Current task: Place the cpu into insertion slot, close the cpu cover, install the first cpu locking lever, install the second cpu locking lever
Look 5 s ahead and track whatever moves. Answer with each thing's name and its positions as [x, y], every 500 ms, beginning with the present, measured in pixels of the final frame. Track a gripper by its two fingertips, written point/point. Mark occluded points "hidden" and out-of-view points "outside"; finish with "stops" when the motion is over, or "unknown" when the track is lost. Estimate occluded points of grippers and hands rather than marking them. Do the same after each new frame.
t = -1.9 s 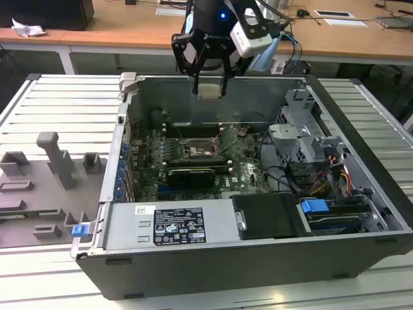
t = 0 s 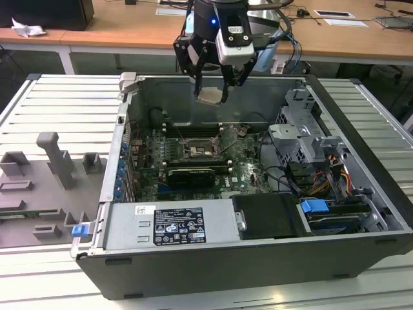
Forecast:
silver CPU chip: [210, 96] [210, 98] [210, 99] [210, 100] [211, 101] [211, 103] [211, 105] [212, 107] [212, 108] stops
gripper: [222, 102]/[200, 97] [222, 105]/[200, 100] [222, 106]/[200, 101] [222, 107]/[201, 101] [222, 108]/[202, 101] [223, 111]/[203, 102] [222, 112]/[204, 103] [222, 115]/[205, 105] [222, 118]/[206, 106] stops

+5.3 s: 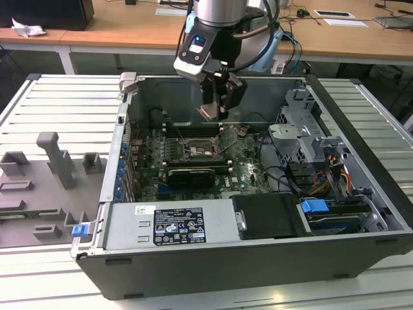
gripper: [221, 122]/[209, 109] [220, 123]/[209, 109] [220, 124]/[210, 110] [219, 125]/[211, 111] [219, 126]/[211, 112] [218, 127]/[211, 113] stops

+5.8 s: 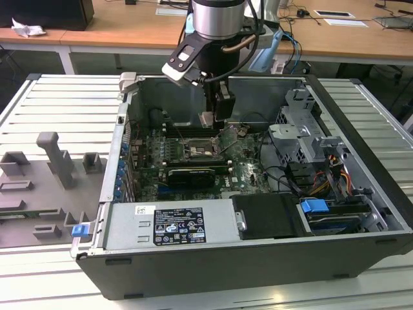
silver CPU chip: [211, 119] [211, 119] [210, 120] [209, 120] [209, 121] [209, 122] [209, 124] [208, 125] [208, 126] [206, 130] [206, 131]
gripper: [217, 131]/[212, 116] [217, 131]/[212, 116] [216, 131]/[211, 117] [215, 132]/[211, 117] [215, 133]/[211, 118] [215, 134]/[211, 120] [214, 135]/[211, 121] [214, 136]/[211, 122] [214, 137]/[211, 123] [212, 141]/[209, 126] [211, 143]/[208, 129]

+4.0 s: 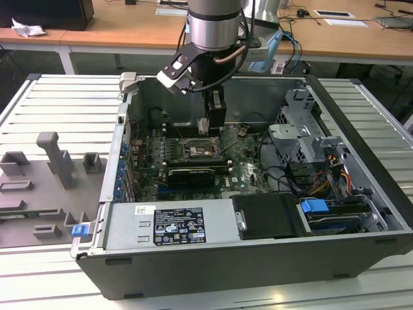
silver CPU chip: [208, 126] [206, 130] [206, 131] [206, 132] [206, 133] [205, 133] [205, 134] [204, 135] [203, 136] stops
gripper: [214, 137]/[211, 123] [212, 141]/[209, 126] [211, 143]/[208, 129] [211, 144]/[208, 130] [211, 145]/[208, 130] [211, 145]/[207, 131] [210, 146]/[207, 131] [208, 146]/[205, 131] [207, 146]/[204, 132] stops

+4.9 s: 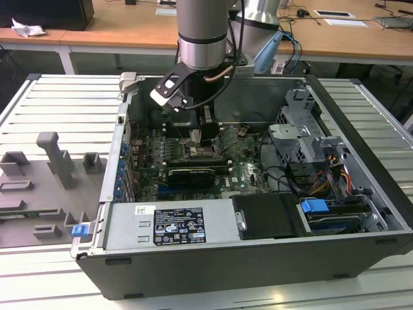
silver CPU chip: [201, 137] [200, 139] [200, 141] [200, 142] [200, 143] [200, 143] [199, 142] [200, 144] stops
gripper: [205, 148]/[202, 134] [205, 151]/[202, 136] [204, 152]/[202, 138] [204, 154]/[202, 139] [204, 155]/[201, 140] [203, 154]/[201, 140] [203, 153]/[200, 140] [202, 156]/[200, 142] stops

